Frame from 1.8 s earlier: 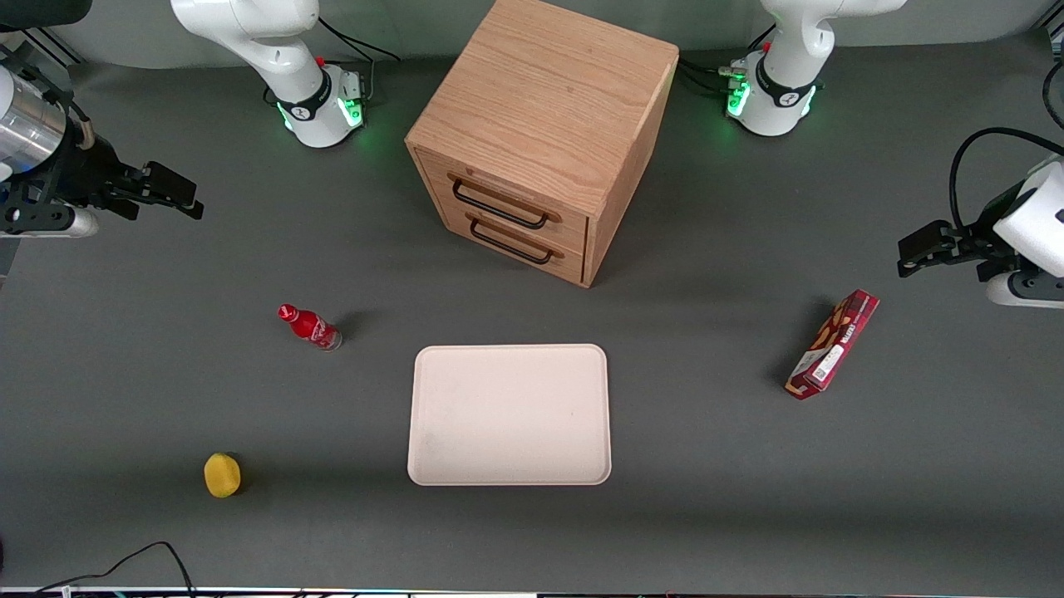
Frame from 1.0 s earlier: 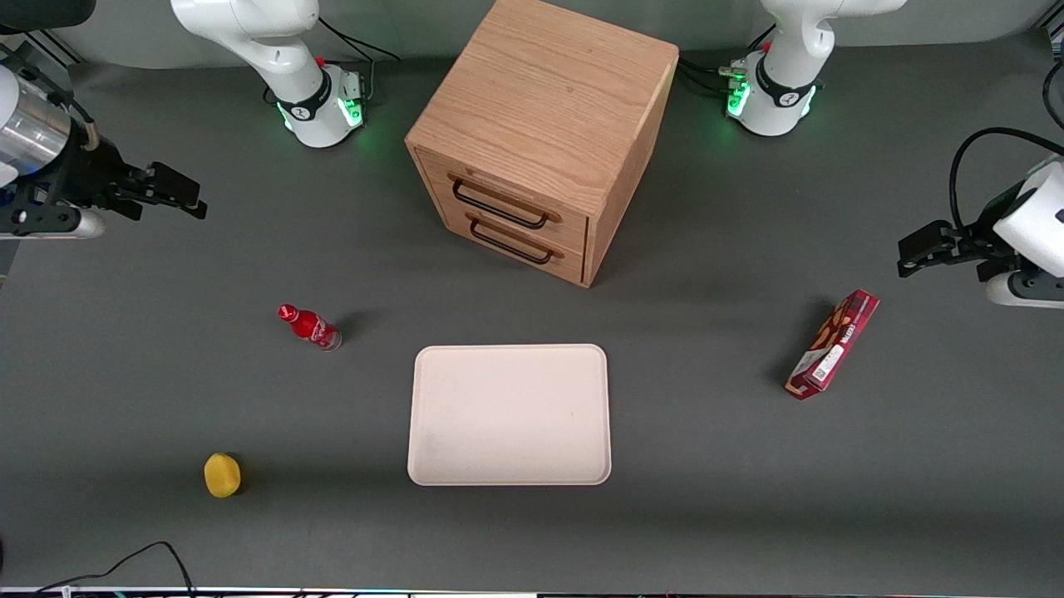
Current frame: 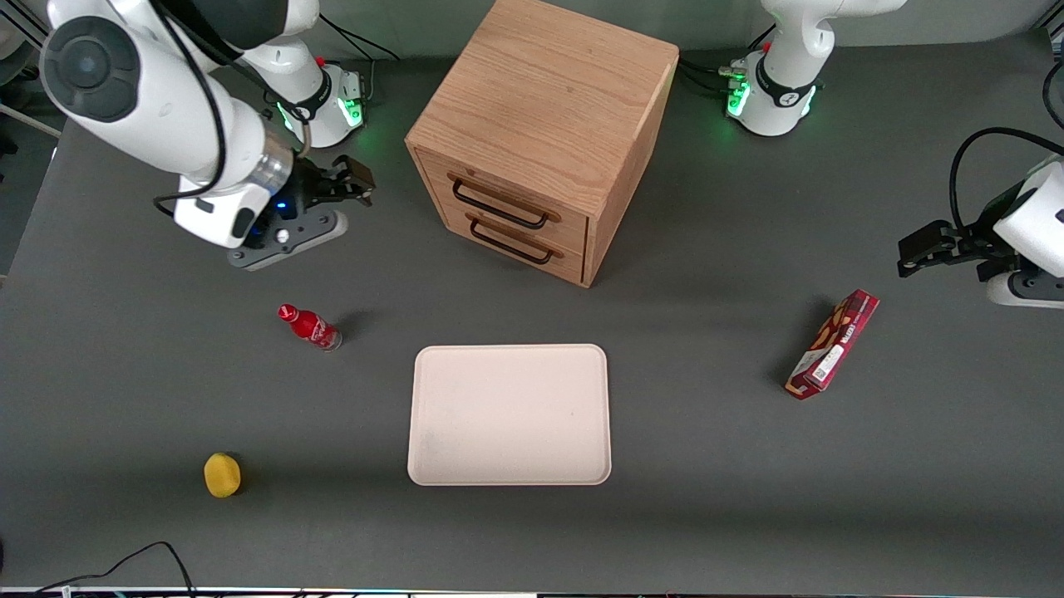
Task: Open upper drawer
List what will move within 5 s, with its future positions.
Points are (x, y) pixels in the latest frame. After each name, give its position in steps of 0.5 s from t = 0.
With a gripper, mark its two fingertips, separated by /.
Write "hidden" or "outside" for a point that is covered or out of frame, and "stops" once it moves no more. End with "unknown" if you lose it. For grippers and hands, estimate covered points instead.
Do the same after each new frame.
gripper: (308, 225)/(365, 201) (357, 215)/(411, 184) (417, 223)/(464, 188) (445, 227)/(491, 191) (446, 231)/(491, 195) (448, 234)/(493, 199) (447, 247)/(491, 211) (454, 253)/(491, 211) (460, 250)/(494, 206) (471, 240)/(501, 197) (473, 246)/(503, 203)

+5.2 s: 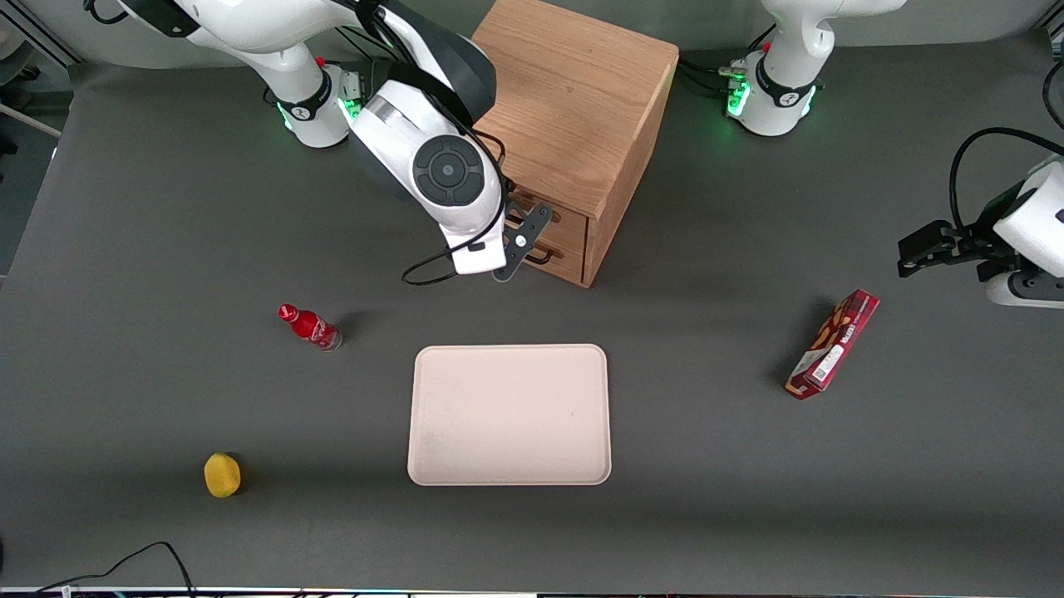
wooden upper drawer with black handle: (529, 141) (529, 141) (529, 141) (529, 141) (521, 158) (513, 174) (504, 191) (498, 205) (493, 216) (485, 231) (477, 246)
gripper: (470, 249)/(500, 206) (470, 252)/(498, 208) (475, 257)/(502, 213) (475, 259)/(502, 215) (456, 280)/(484, 237) (449, 293)/(477, 250) (430, 310)/(459, 266) (420, 323)/(450, 278) (420, 341)/(451, 296) (405, 358)/(437, 314) (394, 374)/(427, 329)

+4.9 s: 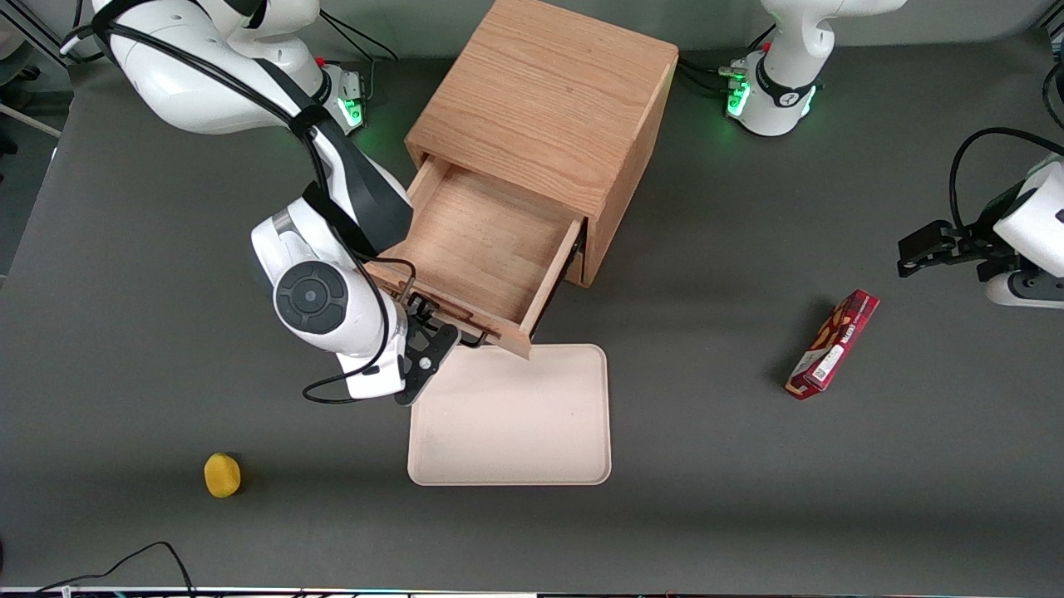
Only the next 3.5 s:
wooden upper drawer with black handle: (479, 243) (473, 255) (471, 260) stops
gripper: (396, 370)/(428, 326) (388, 387)/(421, 342) (388, 403)/(423, 359) (387, 400)/(422, 355) (372, 383)/(408, 337) (328, 349)/(371, 299) (182, 295)/(244, 255) (68, 228)/(143, 206)

